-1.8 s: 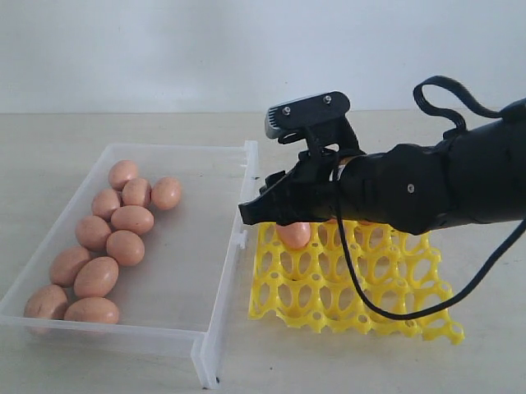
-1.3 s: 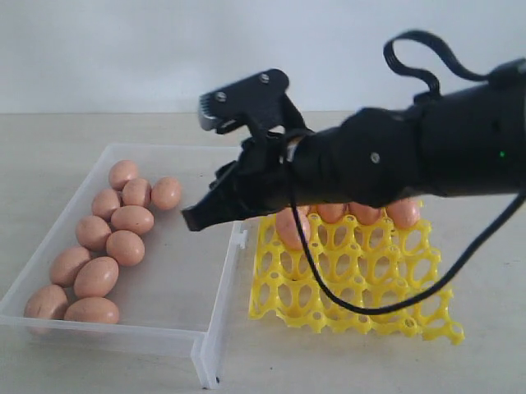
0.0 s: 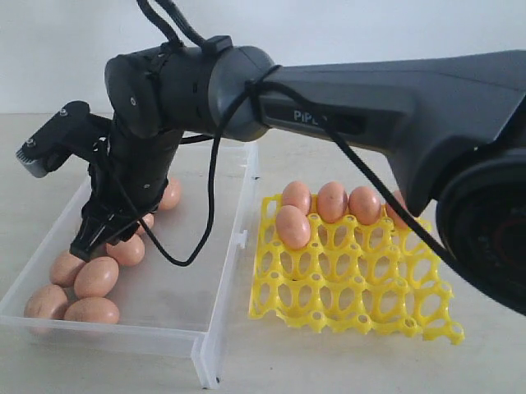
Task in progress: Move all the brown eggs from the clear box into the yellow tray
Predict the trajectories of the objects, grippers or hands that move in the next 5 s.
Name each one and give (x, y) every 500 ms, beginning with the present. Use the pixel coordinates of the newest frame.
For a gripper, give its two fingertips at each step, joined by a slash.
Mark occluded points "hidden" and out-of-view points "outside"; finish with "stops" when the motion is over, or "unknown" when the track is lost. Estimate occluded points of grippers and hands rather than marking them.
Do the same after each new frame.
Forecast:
brown egg: (125, 248) (125, 248) (124, 249) (124, 250) (123, 250) (124, 250) (130, 249) (143, 251) (151, 252) stops
robot's right gripper: (106, 240)/(129, 210) (100, 254)/(127, 213) (102, 259)/(127, 219) (105, 258)/(128, 220) (104, 258)/(126, 220) (114, 271)/(136, 233) (108, 261)/(131, 224) (115, 263)/(134, 233) (116, 266)/(138, 233) (126, 278)/(151, 237) (133, 284)/(156, 244)

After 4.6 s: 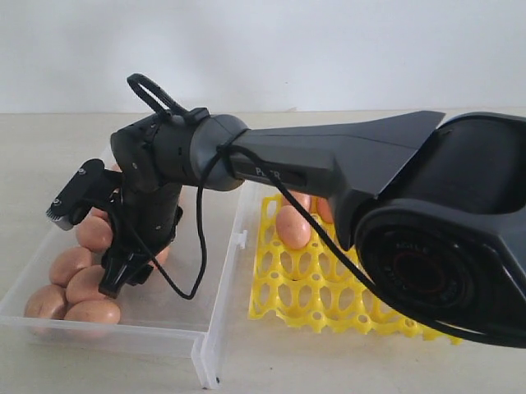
brown egg: (151, 252) (152, 253) (138, 205) (174, 163) (295, 164) (341, 198) (335, 201) (331, 220) (327, 222) (325, 227) (323, 230)
yellow egg tray: (351, 268) (351, 268) (351, 268) (351, 268) (351, 268) (351, 268) (351, 268) (349, 268) (346, 268) (340, 268) (336, 268)
robot's right gripper: (129, 282)/(154, 240) (135, 282)/(155, 248) (104, 230)/(139, 210) (140, 168)/(179, 157) (263, 160)/(300, 152) (312, 190)/(348, 184) (307, 194)/(344, 190) (308, 214)/(344, 212) (300, 216)/(336, 213) (298, 224)/(334, 221) (298, 217)/(334, 215)

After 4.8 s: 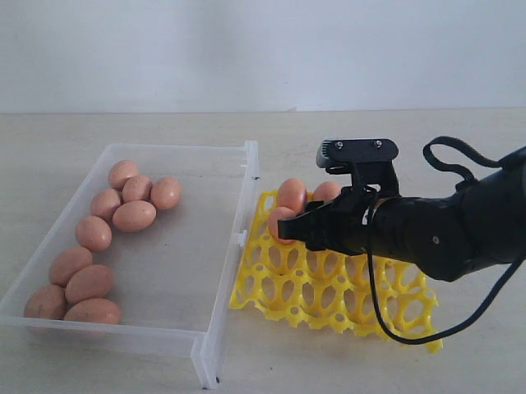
robot's right gripper: (298, 222)/(334, 219) (298, 212)/(335, 210) (296, 202)/(333, 200) (251, 152)/(290, 140) (116, 257)/(143, 221) (55, 289)/(83, 247) (55, 278)/(104, 263) (55, 263)/(101, 278) (64, 273)/(108, 289) (63, 276)/(106, 293) (65, 272)/(108, 288)

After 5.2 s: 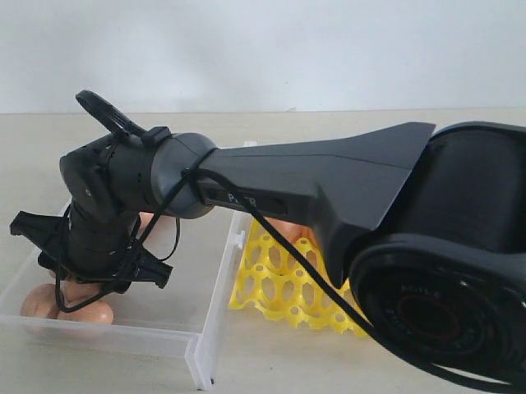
brown egg: (85, 286) (88, 282) (89, 279) (100, 199) hidden (348, 171) (348, 199) (348, 209) (354, 211) (355, 214) (355, 216)
robot's right gripper: (65, 272)/(108, 287) (64, 283)/(107, 296) (60, 284)/(105, 282) (63, 208)/(109, 198) (209, 160)/(247, 151) (323, 183)/(359, 171) (324, 210)/(358, 198) (325, 220)/(358, 208) (331, 222)/(364, 210) (334, 229)/(367, 217) (334, 227)/(367, 215)

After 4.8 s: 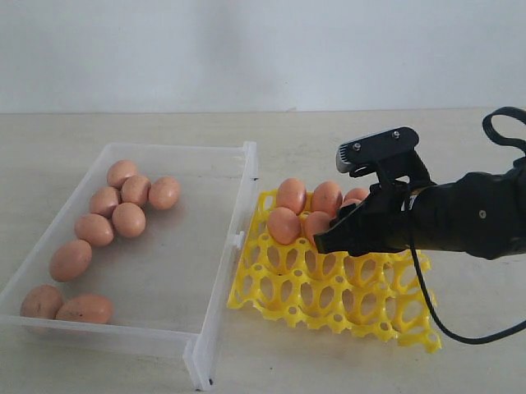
brown egg: (355, 216) (355, 216) (359, 216) (360, 221) (359, 227) (360, 230) stops
robot's right gripper: (334, 228)/(367, 217) (334, 227)/(367, 215) (340, 228)/(374, 216) (342, 231)/(376, 220) (338, 236)/(372, 225) (338, 240)/(374, 229) (330, 231)/(380, 219) (305, 163)/(353, 156) (112, 228)/(167, 199) (69, 292)/(119, 249) (68, 234)/(122, 206)

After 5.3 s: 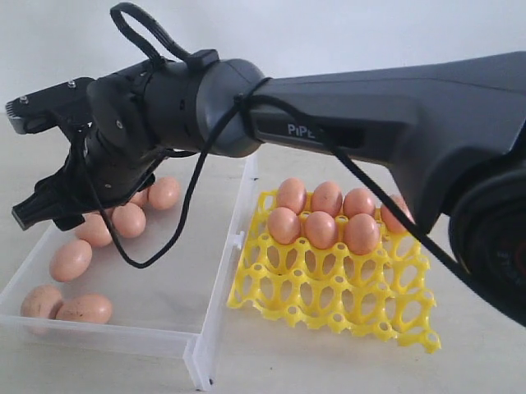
brown egg: (129, 220) (129, 220) (130, 220) (131, 219) (132, 218) (133, 216) (136, 216) (134, 219) (133, 222) (154, 203) (190, 170)
brown egg: (94, 230) hidden hidden hidden (91, 231) (90, 233) (85, 236) stops
brown egg: (71, 260) (71, 260) (70, 261) (70, 263) (70, 263) (69, 264) (67, 268) stops
robot's right gripper: (59, 218)/(112, 191) (99, 239)/(145, 213) (101, 201)/(145, 179) (108, 215)/(149, 193) (116, 232)/(157, 208) (114, 231)/(153, 205) (101, 227)/(135, 195) (110, 242)/(140, 207) (112, 238)/(137, 214) (98, 212)/(136, 210) (105, 163)/(145, 166)

